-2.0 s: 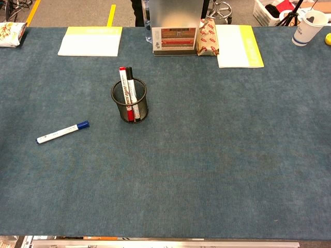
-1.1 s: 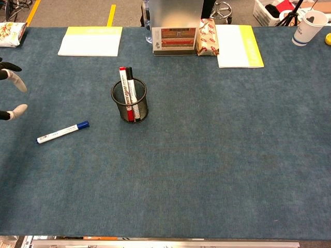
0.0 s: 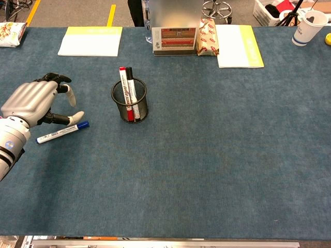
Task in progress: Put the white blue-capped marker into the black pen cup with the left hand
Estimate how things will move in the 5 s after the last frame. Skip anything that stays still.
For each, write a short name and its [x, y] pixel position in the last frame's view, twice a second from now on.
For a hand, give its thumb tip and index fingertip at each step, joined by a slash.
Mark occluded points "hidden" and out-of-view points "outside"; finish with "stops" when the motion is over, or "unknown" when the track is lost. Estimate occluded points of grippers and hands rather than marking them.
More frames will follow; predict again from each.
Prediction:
white marker with blue cap: [63, 132] [63, 132] [63, 132] [63, 132] [63, 132] [63, 132] [63, 134] [64, 136] [64, 136] [66, 133] [71, 109]
left robot hand: [83, 113]/[74, 105] [84, 125]/[74, 118] [82, 127]/[72, 121] [81, 127]/[71, 122] [81, 131]/[71, 125] [77, 134]/[69, 126] [75, 135]/[69, 128] [75, 136]/[68, 130] [74, 133]/[67, 130] [76, 130]/[68, 127] [82, 106]/[73, 102]

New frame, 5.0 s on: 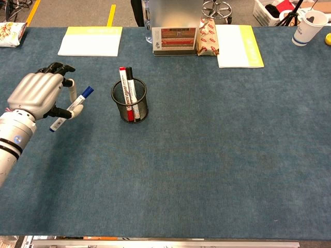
white marker with blue cap: [71, 109] [94, 95] [100, 77] [114, 65] [126, 51] [133, 49] [138, 51] [138, 57] [138, 57] [136, 56] [136, 63]
left robot hand: [82, 106]/[73, 102] [105, 92]/[97, 88] [111, 75]/[103, 70] [125, 63]/[116, 58] [135, 48]/[126, 44] [140, 44]/[132, 43] [144, 47]/[137, 45] [144, 52]/[138, 50] [143, 52]/[137, 51] [140, 52]/[135, 50] [139, 53]/[135, 50]

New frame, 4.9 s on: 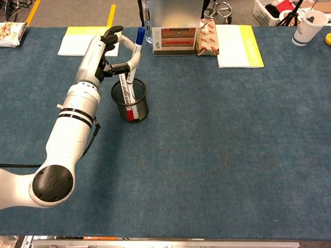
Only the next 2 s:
white marker with blue cap: [136, 56] [136, 92] stops
left robot hand: [139, 53]/[135, 50] [139, 53]/[138, 51] [131, 59]/[130, 53] [77, 77]/[80, 68] outside

